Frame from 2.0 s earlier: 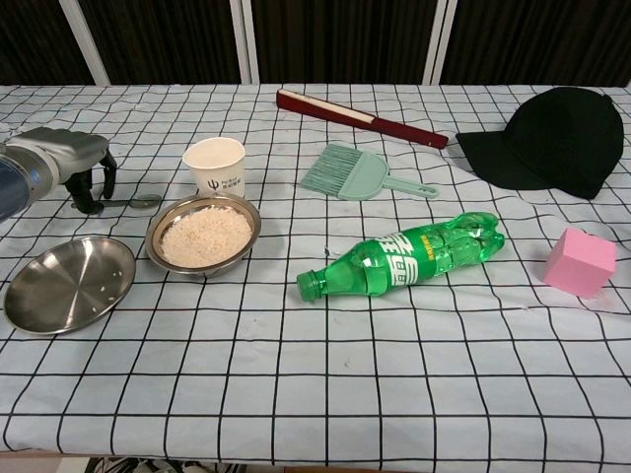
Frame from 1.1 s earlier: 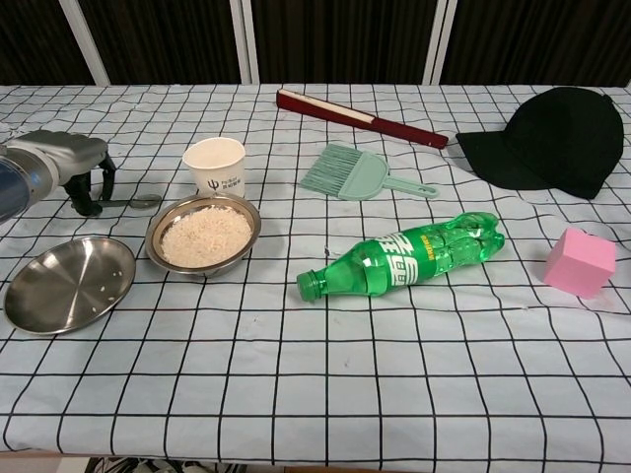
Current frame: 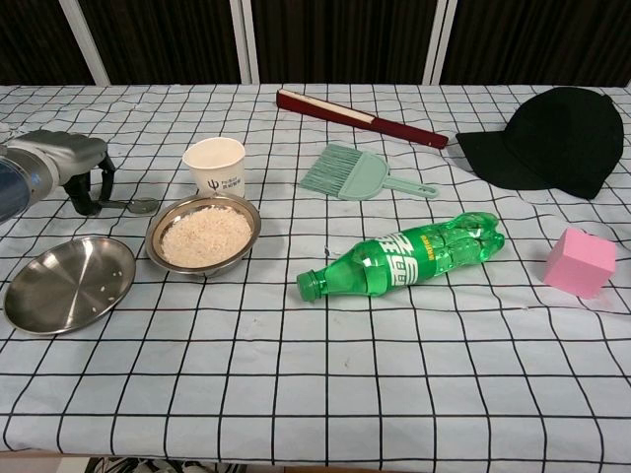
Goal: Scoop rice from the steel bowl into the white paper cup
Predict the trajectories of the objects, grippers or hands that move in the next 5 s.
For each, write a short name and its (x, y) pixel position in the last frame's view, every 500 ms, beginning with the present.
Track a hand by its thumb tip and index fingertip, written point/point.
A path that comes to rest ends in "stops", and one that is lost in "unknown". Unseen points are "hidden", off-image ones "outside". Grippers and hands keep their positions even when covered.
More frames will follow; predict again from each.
metal spoon: (124, 205) (124, 200) (119, 164) (129, 139) (141, 138) (150, 162) (167, 174) (167, 193) (169, 204) (173, 210) (185, 223)
five-fingered robot hand: (96, 209)/(104, 200) (96, 202)/(104, 194) (88, 164)/(98, 154) (100, 135)/(112, 126) (114, 122)/(128, 115) (125, 136)/(141, 131) (150, 143)/(166, 138) (149, 163)/(166, 156) (152, 175)/(170, 168) (159, 183)/(176, 177) (171, 197)/(189, 192)

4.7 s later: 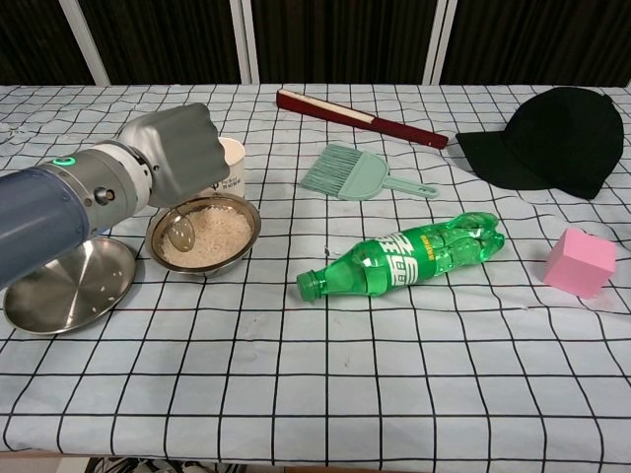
metal spoon: (175, 215) (192, 229) (201, 236) (204, 240) (206, 240) (206, 236) (198, 227) (187, 218) (184, 210) (184, 202) (183, 193)
five-fingered robot hand: (161, 188)/(178, 182) (178, 203)/(195, 198) (183, 211)/(202, 206) (182, 215)/(201, 209) (178, 217)/(198, 210) (174, 217)/(193, 209) (164, 209)/(180, 200) (153, 199)/(167, 189) (150, 193)/(164, 183) (149, 185)/(163, 176) (148, 178)/(162, 168)

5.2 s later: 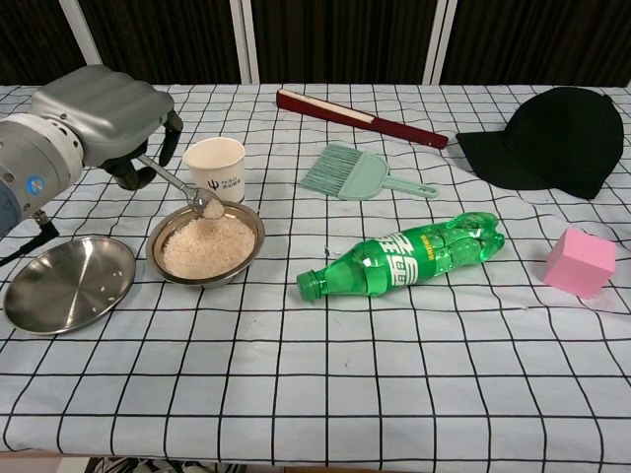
metal spoon: (183, 188) (175, 145) (172, 125) (183, 124) (188, 128) (201, 133) (209, 136) (219, 135) (221, 127) (206, 104) (127, 117)
five-fingered robot hand: (149, 174)/(163, 164) (139, 133)/(151, 122) (136, 113)/(146, 103) (149, 111)/(159, 102) (155, 107)/(168, 98) (178, 107)/(193, 99) (196, 109)/(212, 103) (210, 108)/(227, 104) (212, 100)/(229, 96) (187, 71)/(206, 65) (92, 91)/(110, 81)

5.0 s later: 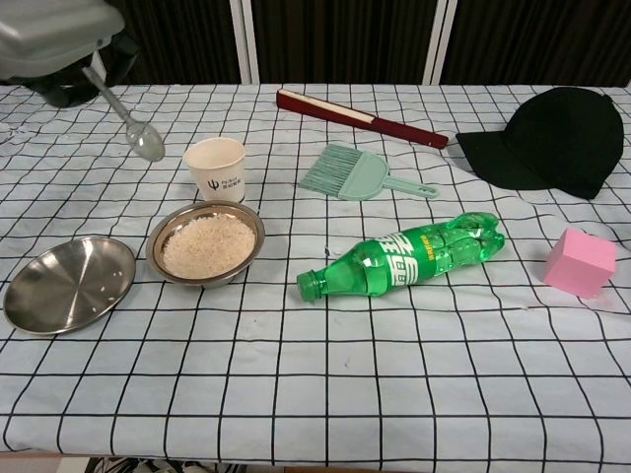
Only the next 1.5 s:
metal spoon: (127, 117) (87, 203) (63, 255) (62, 269)
five-fingered robot hand: (92, 91)/(110, 81) (56, 181)/(75, 172) (33, 234)/(51, 225) (15, 255)/(34, 234)

